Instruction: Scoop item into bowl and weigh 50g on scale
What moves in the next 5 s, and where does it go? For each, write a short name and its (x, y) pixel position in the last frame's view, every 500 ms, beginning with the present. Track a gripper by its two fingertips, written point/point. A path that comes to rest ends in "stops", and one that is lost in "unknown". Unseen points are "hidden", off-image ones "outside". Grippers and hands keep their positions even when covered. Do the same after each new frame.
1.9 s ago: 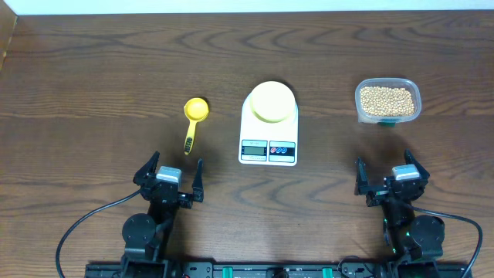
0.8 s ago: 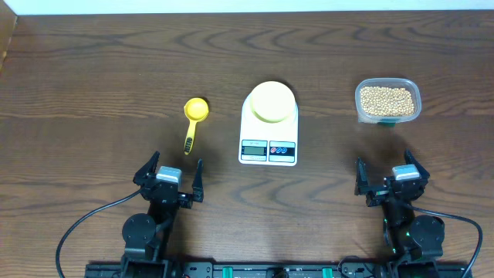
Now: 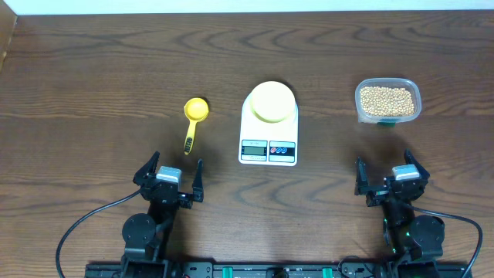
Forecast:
robot's left gripper: (160, 152)/(200, 162) (160, 152)/(200, 162) (160, 152)/(200, 162) (158, 151)/(199, 161) (149, 145)/(193, 152) (133, 112)/(182, 119) (157, 89)/(197, 98) (175, 109)/(209, 117) (177, 106)/(210, 113) (181, 112)/(213, 119) (183, 116)/(214, 123)

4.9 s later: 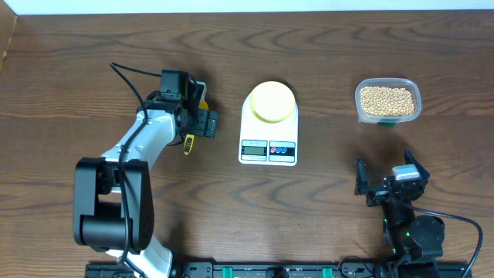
yellow measuring scoop: (194, 120) (194, 120) (194, 120) (197, 122) (198, 119) (196, 118) (196, 116) (195, 115) (195, 114) (195, 113) (187, 95)
robot's left gripper: (183, 117)/(214, 123) (184, 119)/(214, 125) (188, 120)/(211, 122) (196, 124)/(209, 125) (193, 121)/(205, 121) (190, 121)/(202, 121) (193, 121)/(199, 121) (193, 118)/(198, 118) (193, 117)/(198, 117) (193, 116)/(198, 116) (189, 97)/(193, 97)
robot's right gripper: (359, 158)/(403, 151) (359, 158)/(403, 151) (359, 158)/(403, 151) (359, 158)/(403, 151) (359, 158)/(403, 151) (359, 158)/(403, 151) (359, 158)/(403, 151) (359, 158)/(403, 151) (360, 158)/(404, 151) (379, 144)/(432, 142) (387, 98)/(444, 93)

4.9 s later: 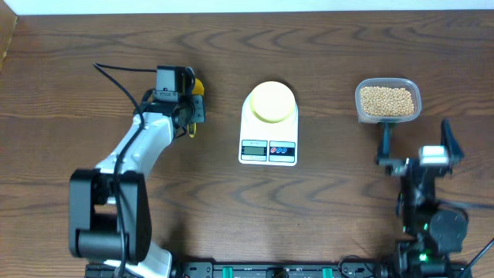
yellow measuring scoop: (192, 101) (168, 71) (173, 36) (199, 39) (218, 41) (233, 44) (235, 43) (234, 42) (287, 49) (353, 57) (403, 72)
robot's left gripper: (190, 102)/(195, 102) (169, 75)/(172, 73) (180, 41)/(181, 37) (211, 43)/(211, 39) (224, 45)/(224, 41) (239, 47)/(239, 43) (243, 44)/(243, 41) (243, 44)/(243, 40) (238, 53)/(250, 29) (230, 43)/(258, 40) (230, 42)/(258, 42)
robot's right gripper: (386, 117)/(441, 114) (365, 29)/(418, 9) (339, 29)/(379, 9) (288, 45)/(304, 37) (237, 61)/(255, 48) (239, 58)/(245, 55) (244, 55)/(244, 55) (245, 54)/(245, 54) (267, 47)/(267, 47) (357, 26)/(357, 26) (407, 76)/(407, 76)

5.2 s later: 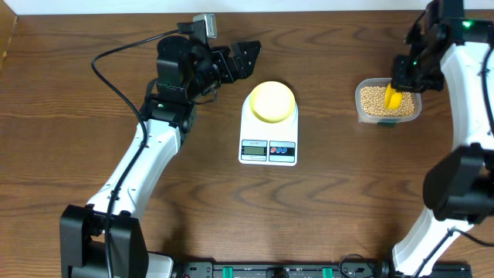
robot's right gripper: (399, 87)/(399, 87) (396, 93)/(396, 93) (381, 94)/(410, 96) (377, 85)/(415, 87) stops

